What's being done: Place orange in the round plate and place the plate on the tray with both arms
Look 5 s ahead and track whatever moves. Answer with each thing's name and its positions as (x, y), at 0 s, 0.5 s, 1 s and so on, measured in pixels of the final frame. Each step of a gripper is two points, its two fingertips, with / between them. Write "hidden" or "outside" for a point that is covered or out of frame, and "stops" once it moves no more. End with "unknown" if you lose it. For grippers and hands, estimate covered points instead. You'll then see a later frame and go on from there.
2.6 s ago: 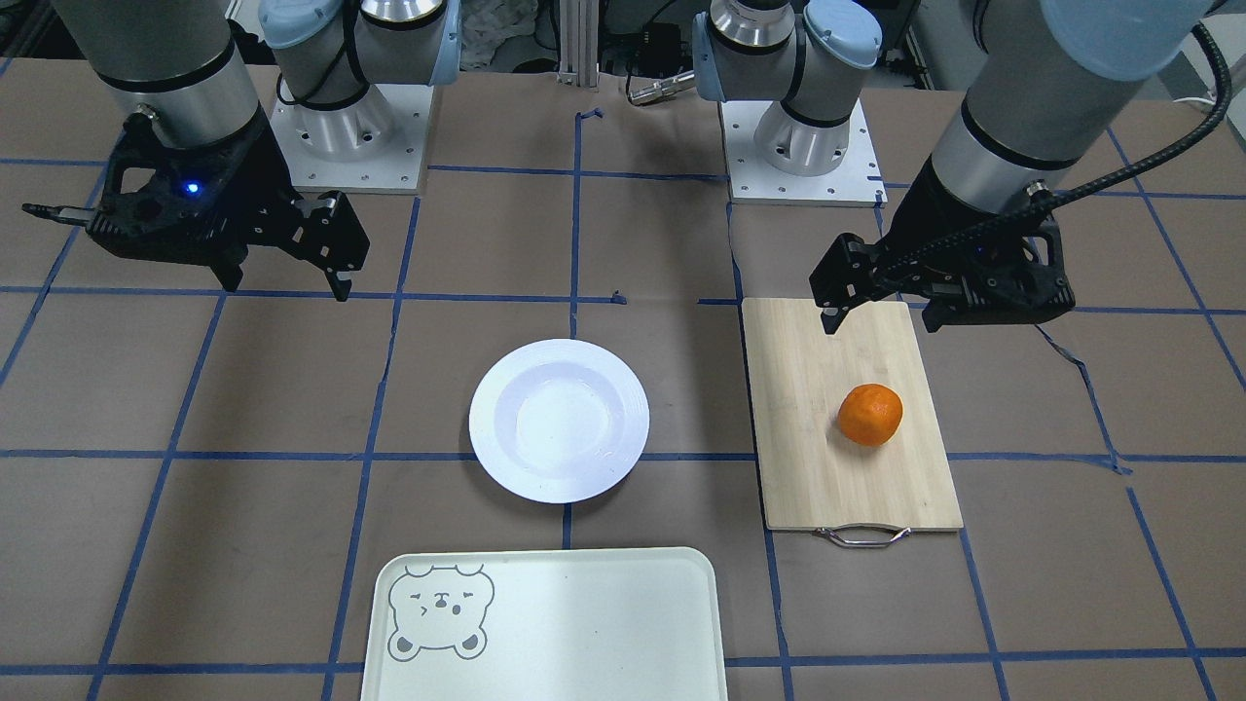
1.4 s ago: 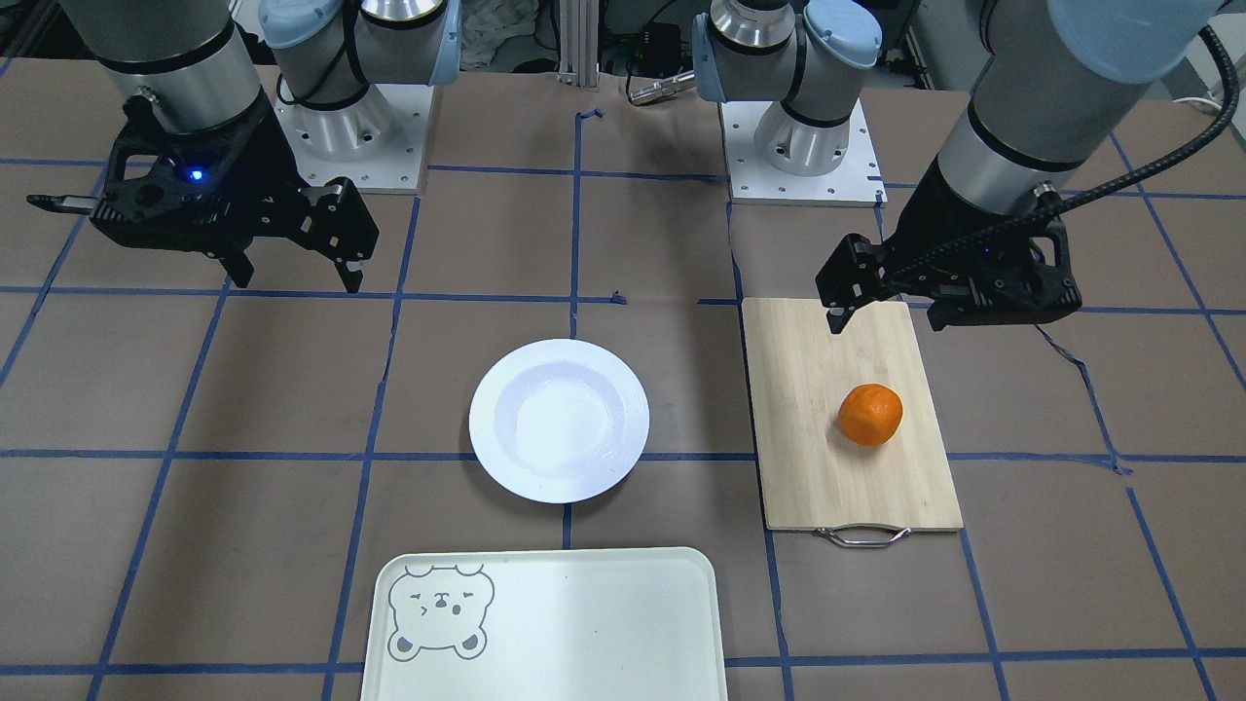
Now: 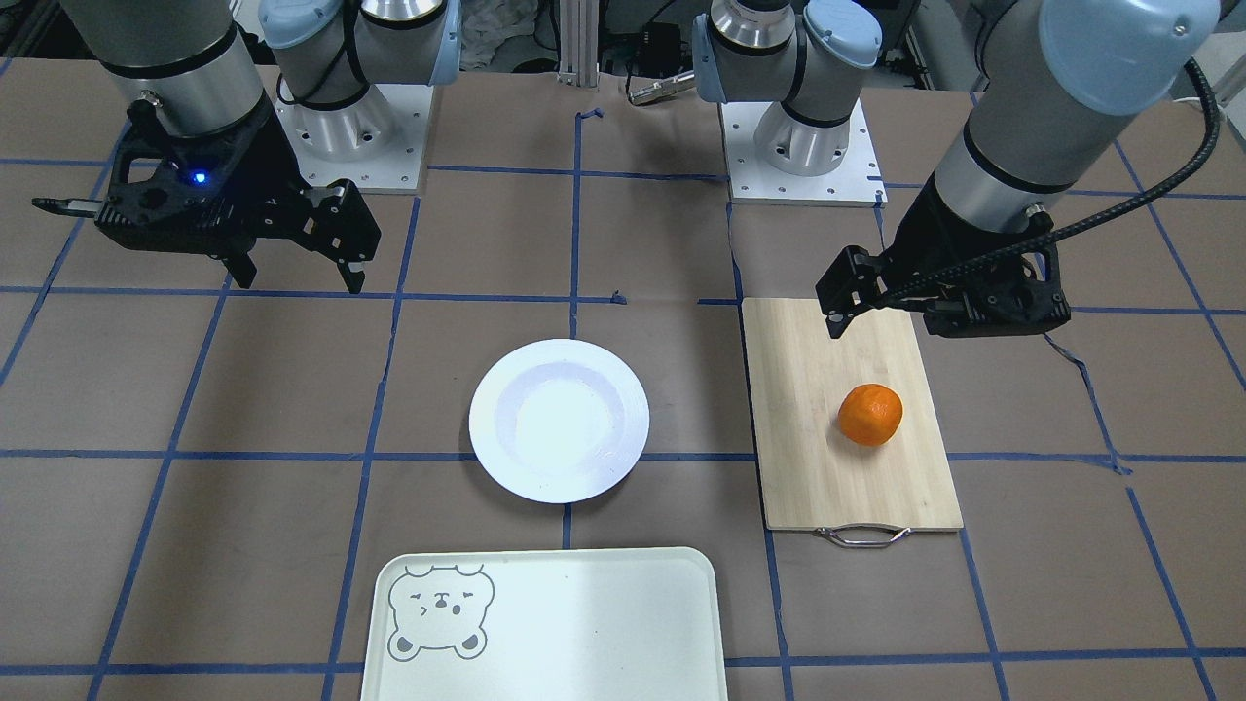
robot's left gripper: (923, 326)/(835, 330) (926, 324)/(838, 329) (929, 322)/(840, 327) (930, 321)/(840, 325) (932, 320)/(842, 324) (937, 316)/(846, 321) (931, 321)/(842, 326) (950, 335)/(869, 346) (948, 352)/(874, 368) (923, 390)/(855, 405) (907, 403)/(841, 417)

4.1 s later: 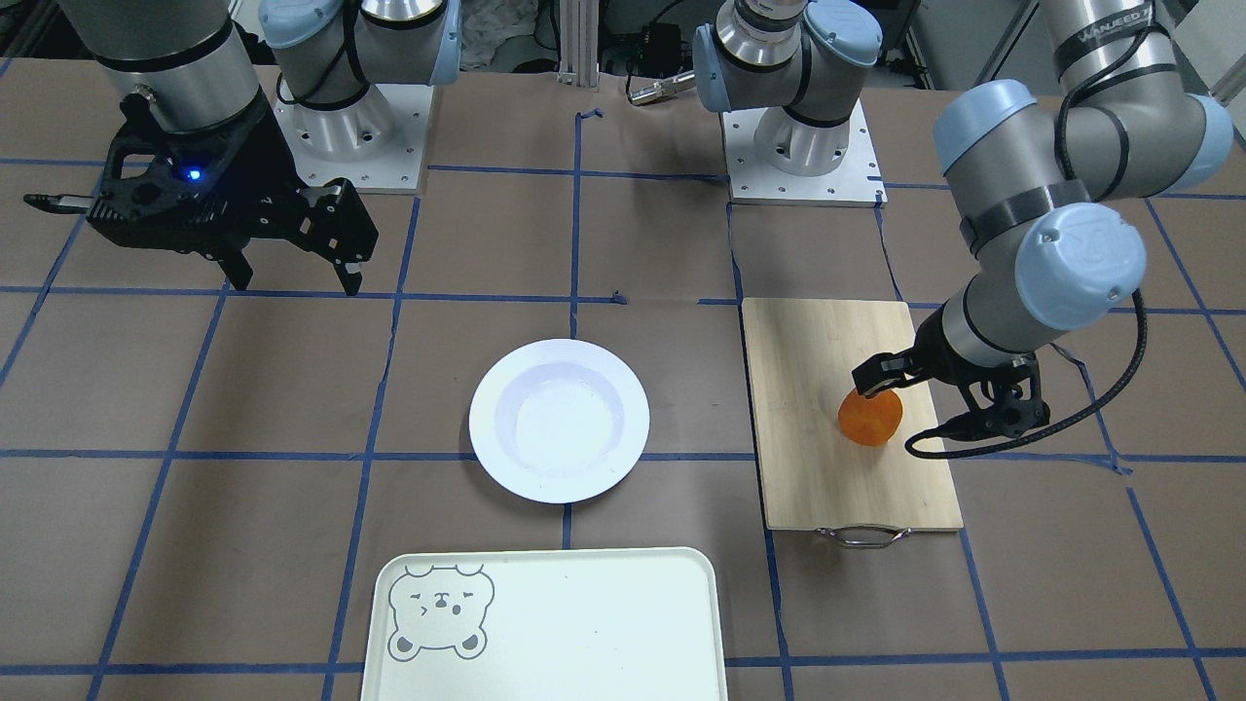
orange: (870, 415) (870, 415) (870, 415) (871, 417) (873, 421) (820, 422) (694, 420) (583, 419) (561, 425) (553, 430) (550, 435)
robot's left gripper: (940, 368)/(869, 384) (918, 395)/(851, 410) (904, 405)/(839, 419) (902, 412)/(838, 426) (902, 418)/(847, 431) (899, 431)/(844, 453) (755, 434)/(700, 464) (609, 410)/(553, 436) (588, 402)/(531, 427) (624, 397)/(554, 423) (763, 401)/(686, 428)
robot's right gripper: (351, 288)/(251, 282) (352, 288)/(252, 281) (352, 288)/(253, 282) (353, 289)/(254, 282) (352, 289)/(253, 282) (351, 289)/(252, 282) (348, 289)/(249, 283) (346, 289)/(247, 282) (345, 291)/(247, 284) (343, 292)/(245, 285) (351, 323)/(258, 317)

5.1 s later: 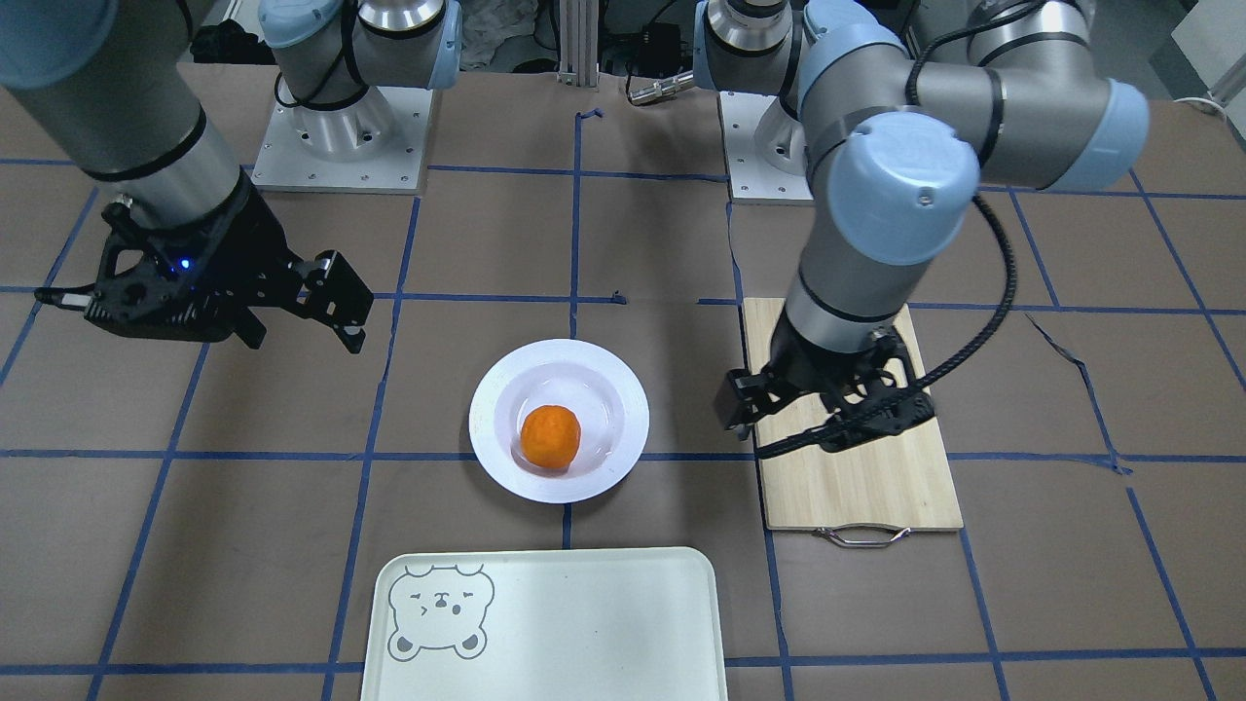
orange: (549, 436) (549, 436) (549, 436) (549, 436) (549, 436) (549, 436) (562, 439) (579, 452) (554, 510) (538, 563) (535, 609)
white round plate: (559, 419) (559, 419) (559, 419) (559, 419) (559, 419) (559, 419) (563, 420) (565, 430) (541, 484) (525, 531) (518, 571)
robot's left gripper: (820, 404)/(741, 430) (965, 386)/(883, 416) (937, 396)/(854, 414) (917, 387)/(830, 389) (908, 361)/(817, 357) (902, 348)/(812, 338) (900, 345)/(811, 335) (899, 335)/(810, 325) stops
robot's right gripper: (357, 346)/(267, 341) (413, 421)/(339, 419) (471, 409)/(409, 411) (516, 402)/(458, 406) (525, 397)/(470, 402) (523, 408)/(477, 409) (518, 415)/(494, 413) (518, 416)/(513, 416) (490, 455)/(486, 455) (460, 561)/(455, 561) (453, 616)/(448, 615)

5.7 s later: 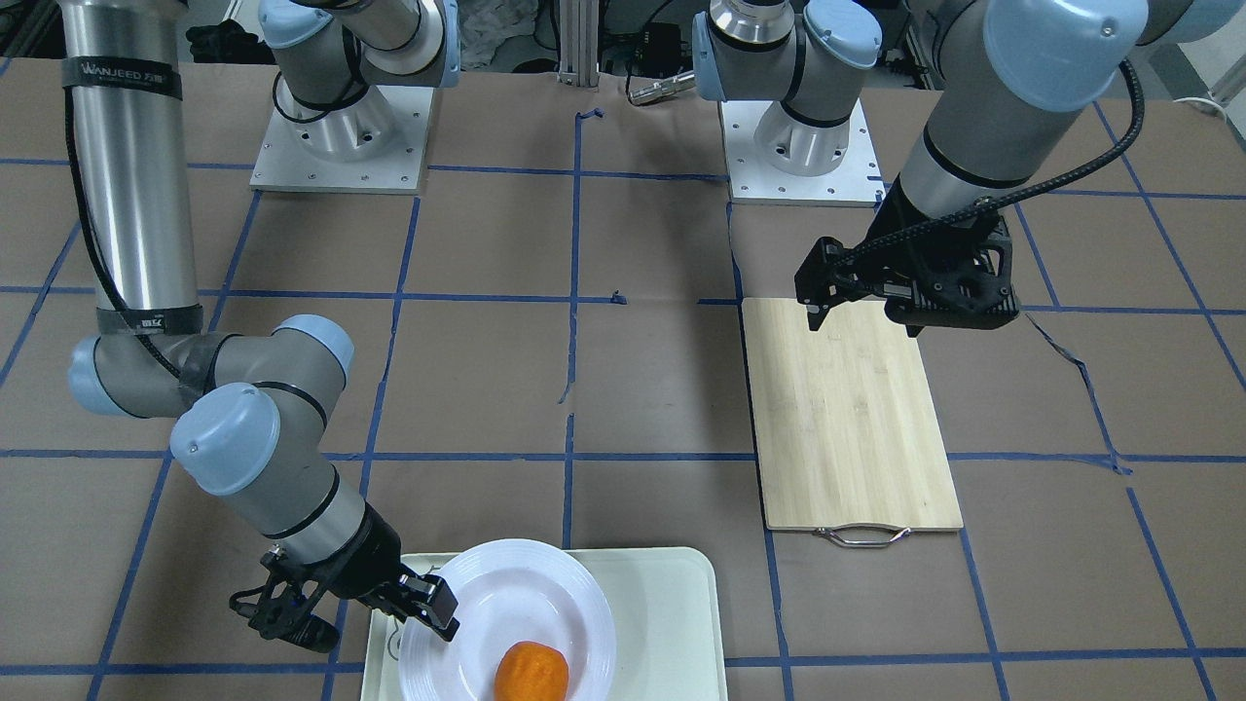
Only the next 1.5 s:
robot's right gripper: (446, 629)/(421, 622) (418, 639)/(348, 622) (338, 493)/(242, 477) (339, 316)/(234, 307)

